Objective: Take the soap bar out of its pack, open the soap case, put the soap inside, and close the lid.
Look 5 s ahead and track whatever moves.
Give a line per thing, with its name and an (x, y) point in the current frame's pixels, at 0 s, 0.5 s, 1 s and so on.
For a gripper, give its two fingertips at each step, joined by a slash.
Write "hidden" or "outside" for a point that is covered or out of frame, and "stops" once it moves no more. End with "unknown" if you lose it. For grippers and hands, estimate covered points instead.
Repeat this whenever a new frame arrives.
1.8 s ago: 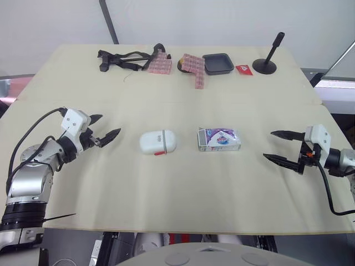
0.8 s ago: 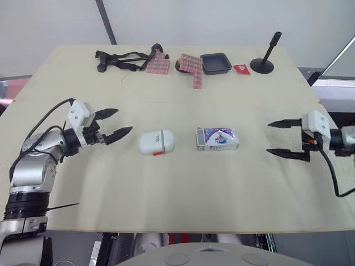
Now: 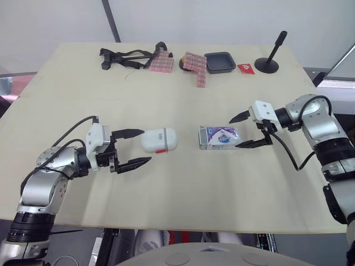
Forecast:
purple and white soap carton: (219, 140) (219, 140) (219, 140) (220, 138) (219, 136) (229, 135) (239, 133) (252, 129) (281, 117) (292, 117) (292, 123)
green soap bar: hidden hidden hidden hidden (211, 140) (214, 139) (216, 139) (219, 139) stops
left gripper: (145, 131)/(151, 158) (146, 133)/(153, 160) (146, 136)/(154, 161) (146, 135)/(154, 161) (146, 137)/(154, 163) (146, 138)/(153, 164) (146, 139)/(153, 165) (146, 140)/(153, 165) (145, 140)/(152, 166) (148, 139)/(154, 166) (150, 137)/(157, 164)
right gripper: (229, 123)/(235, 146) (227, 125)/(232, 148) (227, 126)/(231, 150) (230, 127)/(231, 147) (232, 128)/(230, 143) (242, 125)/(241, 140) (253, 122)/(252, 138) (267, 120)/(265, 135) (298, 118)/(287, 128) (305, 119)/(291, 129) (300, 123)/(285, 135)

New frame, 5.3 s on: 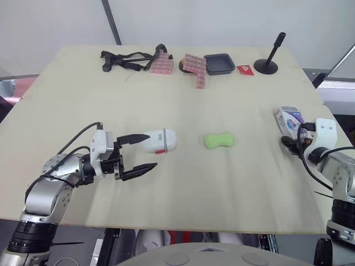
white soap case body with red tab: (154, 141) (153, 142) (152, 142) (152, 142) (154, 141) (155, 140) (156, 140) (160, 138) (167, 138) (180, 138) (182, 139)
white soap case lid: (172, 140) (171, 140) (170, 140) (170, 140) (171, 139) (172, 138) (173, 137) (178, 137) (186, 137) (201, 138) (203, 138)
left gripper: (150, 136)/(158, 163) (147, 133)/(154, 159) (143, 129)/(151, 154) (143, 126)/(149, 150) (149, 125)/(152, 148) (153, 127)/(155, 149) (156, 129)/(158, 151) (160, 126)/(162, 150) (168, 124)/(170, 150) (182, 123)/(183, 152) (183, 123)/(184, 152)
right gripper: (301, 125)/(281, 139) (278, 131)/(266, 150) (254, 137)/(251, 162) (236, 142)/(239, 171) (235, 142)/(237, 171) (234, 140)/(236, 168) (234, 137)/(235, 165) (232, 135)/(232, 160) (225, 133)/(224, 154) (206, 135)/(203, 144) (201, 137)/(197, 139)

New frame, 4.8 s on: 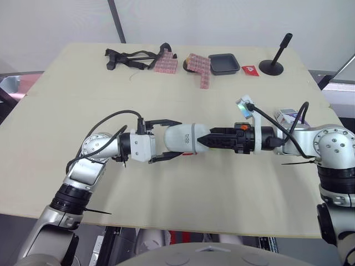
white soap case lid: (202, 138) (204, 138) (208, 141) (214, 144) (229, 144) (266, 135) (266, 136) (268, 138) (272, 140) (275, 141) (269, 139)
right gripper: (201, 136)/(197, 140) (201, 137)/(196, 137) (205, 139)/(201, 140) (210, 141)/(206, 142) (225, 140)/(221, 143) (265, 129)/(259, 139) (265, 129)/(259, 140) (267, 131)/(262, 143) (271, 133)/(269, 146) (274, 134)/(275, 149) (267, 132)/(267, 146)

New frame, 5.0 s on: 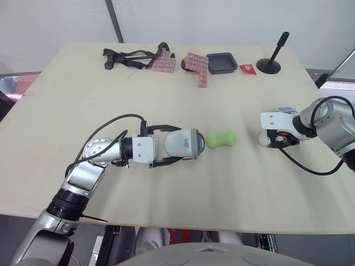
white soap case body with red tab: (181, 144) (181, 144) (181, 145) (179, 141) (171, 140) (164, 140) (162, 139) (161, 137) (161, 137) (160, 136) (157, 136)
gray ribbed soap tray: (186, 144) (186, 144) (186, 145) (184, 141) (175, 140) (168, 141) (168, 141) (173, 141) (177, 141) (183, 143) (190, 145)
left gripper: (182, 129)/(183, 158) (181, 129)/(183, 158) (181, 130)/(183, 158) (180, 127)/(181, 155) (171, 126)/(172, 153) (165, 127)/(164, 152) (163, 127)/(160, 150) (161, 125)/(159, 147) (161, 125)/(159, 147) (160, 124)/(157, 147) (158, 125)/(155, 146)
right gripper: (267, 132)/(267, 146) (265, 129)/(265, 146) (260, 119)/(260, 142) (240, 139)/(242, 168) (233, 151)/(234, 182) (233, 153)/(234, 184) (232, 153)/(232, 184) stops

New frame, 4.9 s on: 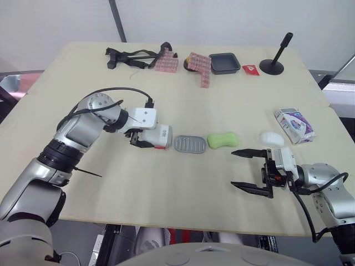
green soap bar: (222, 140) (222, 140) (222, 140) (222, 140) (221, 140) (219, 139) (218, 139) (218, 139) (218, 139) (210, 140) (197, 142)
white soap case body with red tab: (157, 136) (156, 139) (155, 141) (154, 141) (153, 141) (151, 141) stops
left gripper: (158, 124)/(155, 146) (158, 127)/(154, 149) (157, 127)/(153, 151) (159, 121)/(156, 146) (150, 128)/(152, 155) (131, 137)/(139, 162) (125, 140)/(133, 166) (128, 145)/(133, 173) (130, 144)/(136, 173) stops
right gripper: (231, 153)/(231, 182) (231, 154)/(231, 183) (231, 154)/(231, 183) (231, 154)/(231, 183) (229, 146)/(229, 175) (224, 131)/(226, 158) (220, 126)/(223, 150) (215, 127)/(219, 150) (215, 130)/(217, 147) (207, 132)/(209, 147) (195, 134)/(195, 149)

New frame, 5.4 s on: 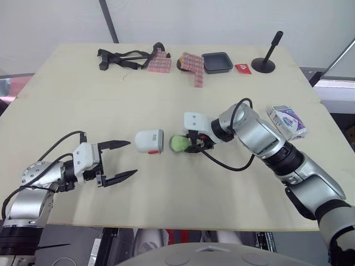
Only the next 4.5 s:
left gripper: (131, 142)/(138, 170) (132, 142)/(138, 169) (132, 140)/(139, 167) (133, 136)/(139, 163) (134, 131)/(139, 158) (140, 131)/(142, 157) (147, 130)/(145, 155) (151, 130)/(149, 154) stops
right gripper: (185, 136)/(184, 151) (183, 135)/(182, 150) (184, 134)/(183, 151) (191, 132)/(190, 154) (197, 131)/(196, 157) (210, 140)/(207, 166) (223, 148)/(218, 174) (229, 151)/(222, 177) (229, 151)/(223, 178) (226, 141)/(223, 168)

